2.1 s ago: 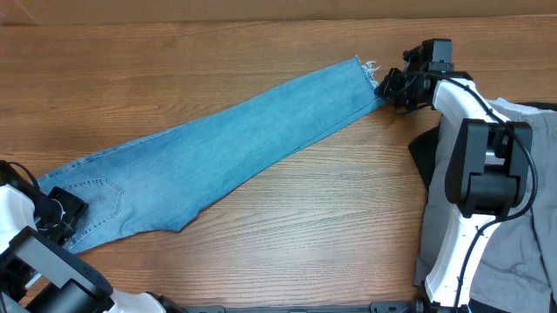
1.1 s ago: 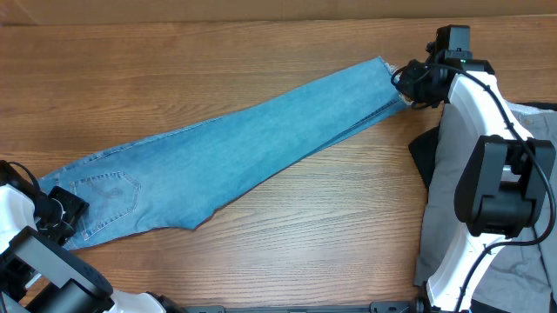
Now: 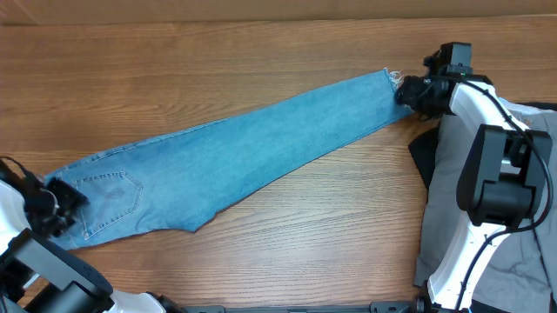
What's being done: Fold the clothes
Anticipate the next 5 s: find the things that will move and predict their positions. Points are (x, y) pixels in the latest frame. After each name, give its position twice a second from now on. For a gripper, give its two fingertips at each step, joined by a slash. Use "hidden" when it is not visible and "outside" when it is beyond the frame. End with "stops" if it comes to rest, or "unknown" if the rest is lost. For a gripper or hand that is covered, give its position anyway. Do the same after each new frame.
blue jeans: (211, 165) (211, 165) (259, 153) (324, 143) (281, 149) (277, 150) (278, 151) (278, 151) (278, 151) (278, 151) (268, 156)
robot's left gripper: (75, 220)/(88, 202) (50, 192)/(63, 174) (42, 179)/(58, 158) (31, 165)/(51, 142) (32, 167)/(53, 142) (32, 167)/(54, 142) (31, 168)/(55, 141) (85, 160)/(114, 136) (155, 173)/(183, 157) (172, 174)/(197, 163) (191, 172)/(192, 171)
robot's right gripper: (395, 96)/(415, 104) (391, 104)/(391, 104) (447, 72)/(447, 72) (422, 31)/(423, 31) (264, 91)/(265, 91) (224, 126)/(225, 126) (202, 134)/(223, 128) (304, 72)/(329, 76) (324, 81)/(352, 85) (328, 83)/(356, 87) (329, 83)/(357, 87)

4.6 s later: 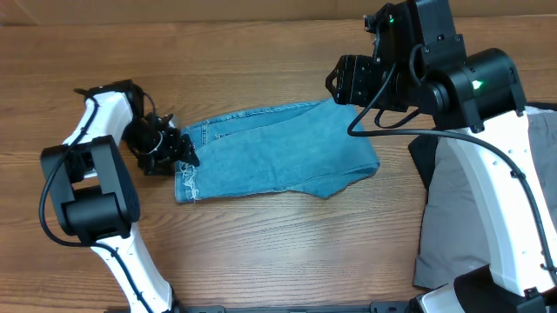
blue jeans: (278, 151) (265, 157) (204, 157) (183, 138) (164, 117) (149, 100) (136, 115) stops
robot's left gripper: (176, 173)/(199, 164) (190, 172)/(191, 172) (114, 156)/(115, 156) (105, 119)/(107, 118) (94, 113)/(96, 113) (73, 91)/(74, 91) (63, 116)/(65, 115) (74, 110)/(76, 109) (74, 110)/(76, 109) (75, 110)/(76, 110) (76, 114)/(78, 113)
robot's right gripper: (328, 83)/(357, 87) (329, 83)/(357, 87) (329, 85)/(358, 89) (330, 84)/(359, 88) (330, 86)/(359, 90) (331, 88)/(361, 92) (331, 89)/(361, 93) (322, 71)/(350, 74) (260, 79)/(280, 80) (212, 118)/(236, 116) (212, 117)/(232, 116)

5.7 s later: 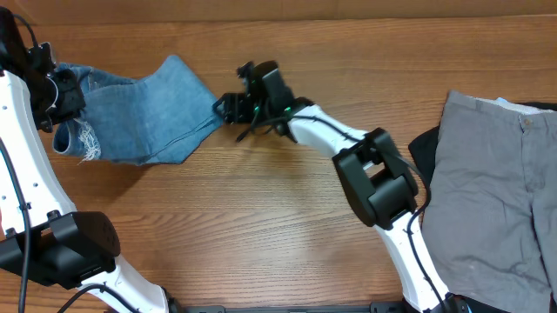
blue jeans: (138, 114) (151, 114) (167, 111) (170, 110) (169, 111) (170, 113) (195, 117) (226, 121) (233, 122) stops
robot's left gripper: (76, 114)/(78, 113) (78, 116)/(80, 116) (98, 105)/(100, 104) (97, 102)/(98, 102) (100, 104)/(102, 104) (100, 104)/(102, 103) (141, 93)/(142, 93) (154, 103)/(155, 103) (160, 101)/(161, 101) stops
robot's right gripper: (213, 110)/(232, 110) (231, 120)/(231, 120) (287, 128)/(292, 129) (289, 95)/(310, 97) (256, 105)/(278, 102) (261, 134)/(261, 134) (314, 148)/(322, 148) (312, 118)/(326, 120) (247, 129)/(248, 129) (233, 157)/(236, 156) (235, 93)/(236, 93)

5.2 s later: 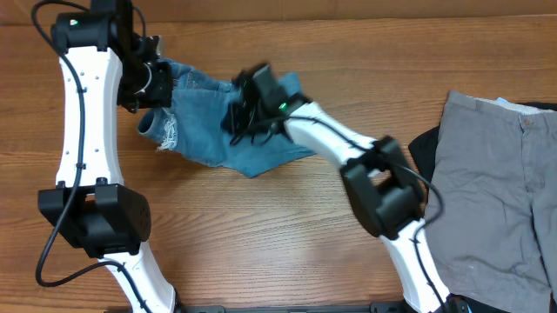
blue jeans: (235, 122) (243, 122) (280, 119) (293, 122) (290, 123) (287, 123) (286, 123) (285, 124) (283, 126) stops
robot's left gripper: (169, 104)/(170, 103) (193, 101)/(195, 101) (256, 96)/(261, 96) (313, 105)/(328, 102) (268, 99)/(306, 87) (221, 104)/(260, 94) (229, 135)/(264, 127) (242, 146)/(265, 140) (245, 139)/(257, 136) (192, 128)/(208, 117) (231, 152)/(248, 145)
robot's right gripper: (223, 127)/(224, 127) (226, 148)/(232, 148) (350, 84)/(358, 88) (374, 98)/(383, 102) (347, 99)/(363, 102) (309, 138)/(317, 137) (321, 147)/(327, 147) (320, 151)/(326, 152) (318, 162)/(325, 163) (311, 127)/(319, 127) (305, 128)/(312, 129)

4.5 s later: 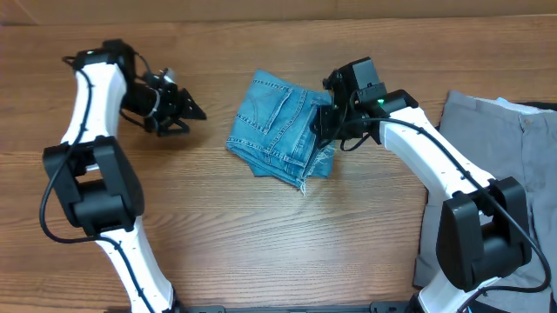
blue jeans: (281, 129) (282, 129) (285, 128) (288, 126) (286, 125) (285, 125) (287, 125) (288, 125) (287, 125) (288, 125) (236, 107)
robot's left gripper: (192, 128)/(208, 117) (231, 152)/(248, 145) (238, 171)/(264, 162) (253, 159)/(280, 140) (202, 165)/(226, 142) (260, 130)/(269, 125) (284, 158)/(284, 158) (239, 147)/(264, 127) (245, 174)/(272, 149) (267, 164)/(287, 142) (264, 162)/(266, 160)
robot's right gripper: (311, 127)/(319, 127) (305, 128)/(312, 129) (304, 135)/(310, 137) (304, 135)/(311, 137) (304, 142)/(310, 144) (305, 145)/(310, 147) (305, 147)/(310, 148) (303, 148)/(311, 151) (302, 149)/(311, 151) (302, 148)/(311, 151) (306, 159)/(316, 163)

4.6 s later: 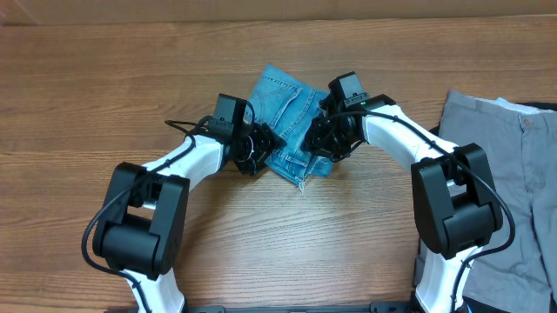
blue jeans: (288, 125) (228, 105) (168, 84) (135, 82) stops
robot's left gripper: (270, 162)/(284, 145) (257, 164)/(260, 161) (161, 104)/(163, 102) (129, 112)/(135, 101) (99, 137)/(112, 105) (84, 101)/(142, 93) (83, 176)/(151, 171) (84, 181)/(151, 176) stops
robot's right gripper: (302, 148)/(312, 151) (306, 156)/(317, 159) (312, 123)/(326, 125) (313, 126)/(327, 128) (313, 127)/(327, 128) (346, 101)/(373, 98) (413, 174)/(468, 158) (413, 218)/(469, 208) (415, 146)/(478, 130) (373, 187)/(419, 170) (365, 196)/(408, 180)

